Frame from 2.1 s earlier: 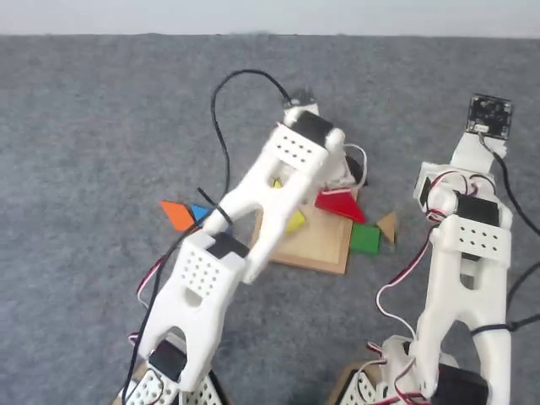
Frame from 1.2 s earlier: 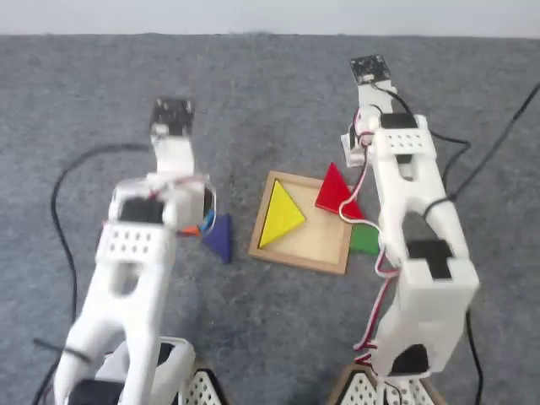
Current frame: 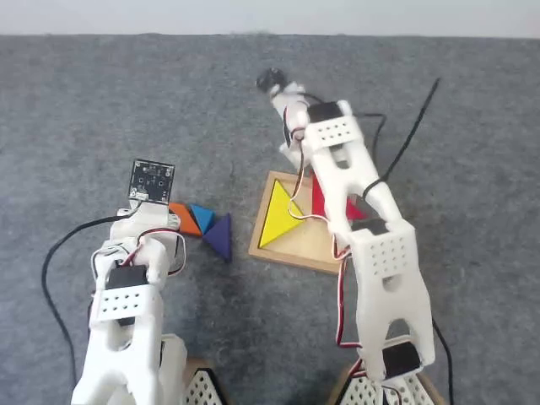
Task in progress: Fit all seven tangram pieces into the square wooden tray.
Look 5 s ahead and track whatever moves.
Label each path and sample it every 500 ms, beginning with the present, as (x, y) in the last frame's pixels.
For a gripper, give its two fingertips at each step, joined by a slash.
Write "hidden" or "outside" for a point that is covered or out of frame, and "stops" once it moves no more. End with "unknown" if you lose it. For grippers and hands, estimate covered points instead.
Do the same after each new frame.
red large triangle: (330, 201) (330, 201) (330, 201) (330, 201) (327, 200) (317, 207) (317, 207) (317, 207) (309, 199) (302, 193) (299, 188)
yellow large triangle: (280, 215) (280, 215) (280, 215) (280, 215) (280, 215) (280, 215) (280, 215) (280, 215) (276, 213) (272, 211) (268, 205)
square wooden tray: (305, 222) (305, 222) (305, 222) (305, 222) (305, 222) (305, 222) (305, 222) (305, 222) (302, 217) (298, 213) (295, 207)
right gripper: (315, 174)/(323, 168) (361, 175)/(366, 167) (389, 215)/(394, 208) (362, 231)/(366, 224) (354, 220)/(357, 213) (351, 212)/(352, 203) (349, 191)/(352, 182) (342, 231)/(344, 223) (328, 225)/(331, 217) (320, 215)/(323, 207) (312, 213)/(315, 205)

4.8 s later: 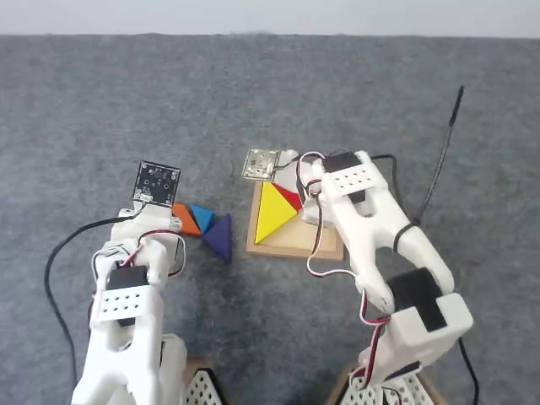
red large triangle: (301, 192) (296, 182) (292, 183) stops
yellow large triangle: (272, 211) (262, 197) (260, 198) stops
square wooden tray: (298, 212) (290, 201) (285, 204) stops
left gripper: (151, 246)/(171, 249) (151, 246)/(171, 249) (150, 246)/(170, 248) (135, 245)/(156, 244) (109, 249)/(130, 242) (129, 244)/(151, 241) (140, 250)/(160, 251) stops
right gripper: (321, 216)/(323, 208) (298, 209)/(302, 202) (303, 218)/(307, 210) (301, 231)/(306, 223) (285, 226)/(292, 219) (349, 234)/(357, 228) (361, 247)/(366, 239) (373, 235)/(378, 228) (379, 214)/(394, 213) (374, 214)/(399, 220) (373, 218)/(399, 222)

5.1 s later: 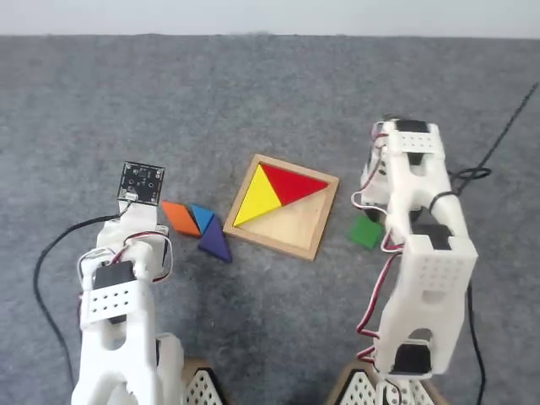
tan small triangle: hidden hidden hidden hidden (386, 210) (349, 208) (302, 206) (289, 216) stops
green square: (366, 232) (363, 235) (363, 235) (361, 238) (358, 241) stops
right gripper: (373, 219)/(399, 222) (373, 221)/(396, 223) (375, 222)/(396, 223) (375, 215)/(395, 216) (374, 208)/(394, 209) (337, 203)/(357, 208) (292, 199)/(310, 208) (278, 208)/(298, 218) (277, 199)/(299, 209) (382, 184)/(403, 192) (415, 181)/(434, 184)

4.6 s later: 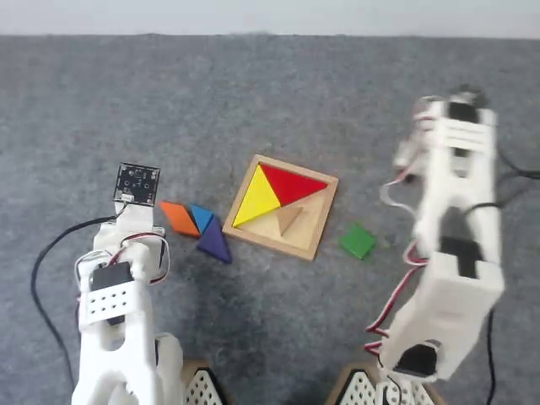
right gripper: (408, 181)/(429, 188) (416, 181)/(435, 183) (425, 181)/(442, 177) (397, 186)/(411, 177) (328, 190)/(342, 180) (316, 171)/(330, 161) (266, 167)/(279, 155) (326, 158)/(340, 150) (314, 186)/(326, 177) (293, 210)/(301, 200) (295, 220)/(300, 209)

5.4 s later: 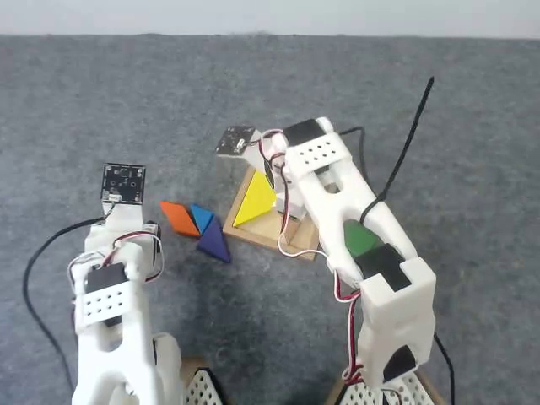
right gripper: (295, 213)/(300, 202) (295, 222)/(297, 208) (295, 230)/(294, 214) (295, 235)/(293, 218) (296, 237)/(292, 219) (293, 234)/(294, 218) (286, 235)/(293, 221) (271, 246)/(280, 233) (258, 248)/(268, 236) (251, 244)/(260, 232) (239, 248)/(247, 236)

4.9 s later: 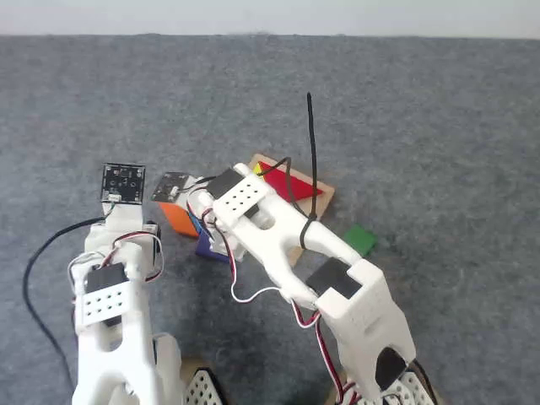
red large triangle: (284, 187) (284, 187) hidden (284, 187) (283, 189) (277, 198) (272, 205) stops
yellow large triangle: (250, 196) (250, 196) (250, 196) (250, 196) (250, 200) (253, 220) (255, 236) stops
square wooden tray: (273, 208) (273, 208) (273, 208) (273, 208) (273, 211) (277, 221) (280, 230) stops
tan small triangle: hidden hidden (240, 224) (240, 224) (243, 228) (258, 248) (271, 264) stops
purple medium triangle: (212, 245) (212, 245) (212, 245) (212, 245) (211, 246) (210, 253) (208, 259) stops
left gripper: (134, 254)/(157, 252) (134, 254)/(157, 252) (134, 254)/(157, 252) (134, 254)/(157, 252) (134, 254)/(157, 252) (134, 254)/(157, 252) (133, 253)/(156, 251) (133, 245)/(158, 241) (146, 234)/(181, 227) (150, 227)/(182, 221) (159, 230)/(192, 229)
right gripper: (238, 246)/(246, 235) (246, 254)/(253, 242) (292, 234)/(300, 222) (305, 216)/(321, 210) (306, 211)/(320, 206) (306, 206)/(320, 199) (315, 201)/(327, 193) (353, 204)/(366, 197) (370, 229)/(385, 224) stops

